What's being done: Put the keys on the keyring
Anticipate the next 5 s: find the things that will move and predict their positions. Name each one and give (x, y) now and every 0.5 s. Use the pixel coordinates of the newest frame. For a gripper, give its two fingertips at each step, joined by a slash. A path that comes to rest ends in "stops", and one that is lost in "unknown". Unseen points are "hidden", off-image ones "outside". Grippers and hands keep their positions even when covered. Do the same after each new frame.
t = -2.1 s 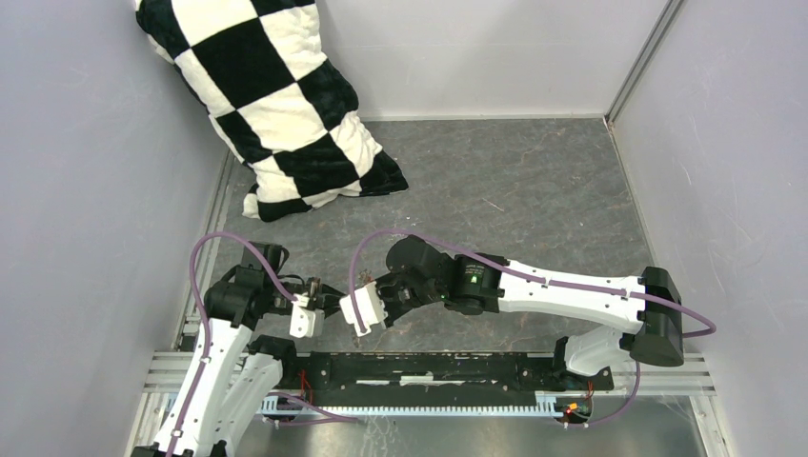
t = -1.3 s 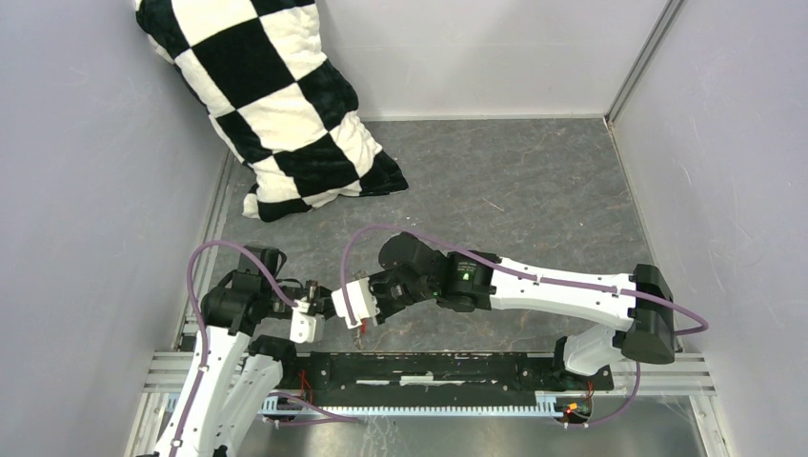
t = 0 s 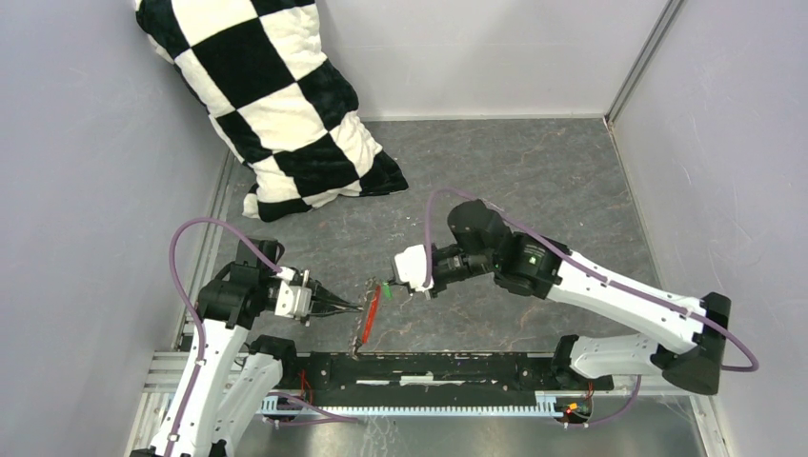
green-headed key: (388, 290) (386, 298) (384, 306) (382, 313) (380, 321) (378, 323) (377, 320) (376, 317) (375, 314) stops
robot's left gripper: (361, 308)/(361, 308) (362, 307)/(362, 307) (361, 306)/(361, 306) (359, 305)/(359, 305) (355, 302)/(355, 302) (353, 300)/(353, 300) (355, 300)/(355, 300) (360, 297)/(360, 297) (362, 289)/(362, 289) stops
robot's right gripper: (389, 281)/(389, 281) (388, 295)/(388, 295) (381, 313)/(381, 313) (371, 302)/(371, 302) (376, 315)/(376, 315) (371, 312)/(371, 312) (391, 289)/(391, 289) (379, 273)/(379, 273) (377, 283)/(377, 283) stops

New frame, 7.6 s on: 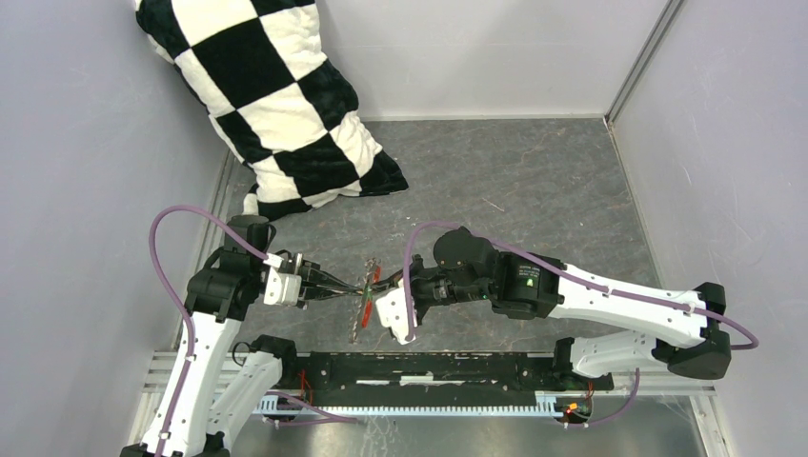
robot's right gripper: (372, 287)/(372, 287) (369, 289)/(369, 289) (368, 289)/(368, 289) (370, 286)/(370, 286) (375, 276)/(375, 276) (370, 287)/(370, 287) (369, 287)/(369, 287) (365, 284)/(365, 284) (358, 282)/(358, 282) (357, 283)/(357, 283) (343, 282)/(343, 282)

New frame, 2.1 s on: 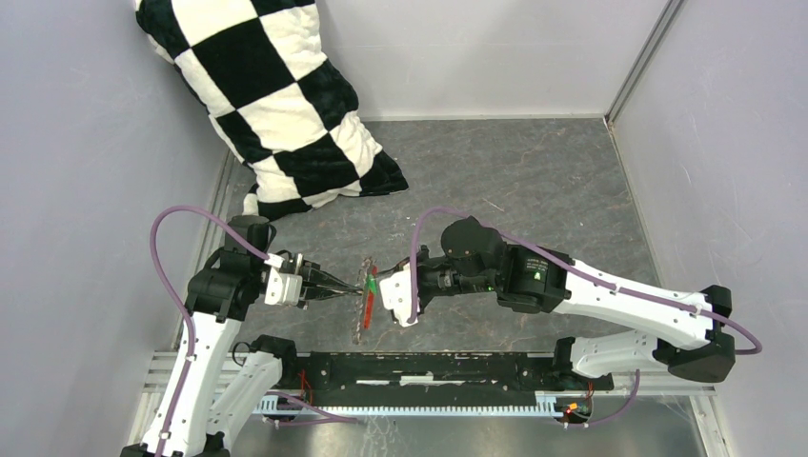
robot's right gripper: (375, 277)/(375, 277) (370, 287)/(370, 287) (368, 287)/(368, 287) (365, 284)/(365, 284) (358, 282)/(358, 282) (357, 283)/(357, 283) (343, 282)/(343, 282) (358, 283)/(358, 283) (368, 280)/(368, 280) (379, 275)/(379, 275) (376, 283)/(376, 283)

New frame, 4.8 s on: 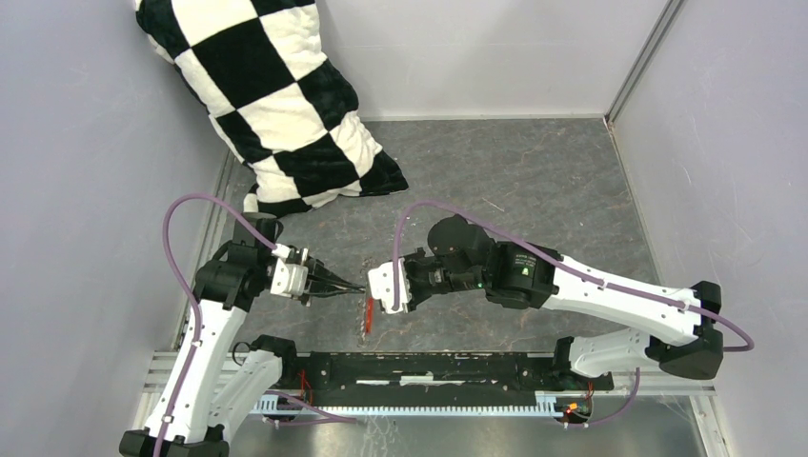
metal keyring with red grip: (367, 300) (370, 295) (370, 287) (368, 280) (366, 278) (364, 286) (367, 293) stops
green-headed key: hidden hidden (395, 276) (383, 280) (375, 282) (374, 280) (371, 281) stops
robot's left gripper: (364, 289)/(364, 289) (364, 289)/(364, 289) (367, 279)/(367, 279) (364, 263)/(364, 263) (364, 270)/(364, 270) (362, 284)/(362, 284) stops
robot's right gripper: (375, 281)/(375, 281) (383, 280)/(383, 280) (399, 268)/(399, 268) (384, 269)/(384, 269) (375, 273)/(375, 273) (374, 269)/(374, 269) (373, 273)/(373, 273) (372, 276)/(372, 276) stops

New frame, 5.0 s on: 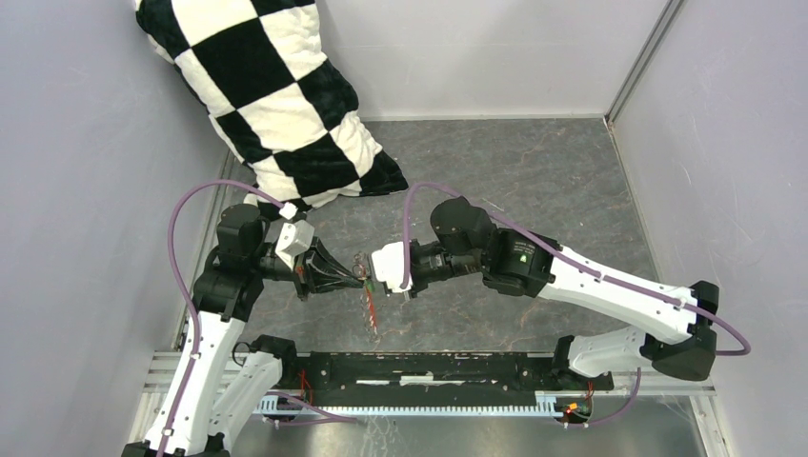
metal keyring with red grip: (369, 294) (371, 303) (374, 311) stops
green-headed key: (369, 285) (372, 293) (375, 300) hidden hidden (385, 302) (383, 302) (377, 303) stops
robot's left gripper: (363, 282)/(363, 282) (366, 290)/(366, 290) (370, 300)/(370, 300) stops
robot's right gripper: (367, 278)/(367, 278) (370, 285)/(370, 285) (371, 293)/(371, 293) (368, 289)/(368, 289) (370, 281)/(370, 281) (379, 290)/(379, 290) (381, 298)/(381, 298) (378, 298)/(378, 298) stops

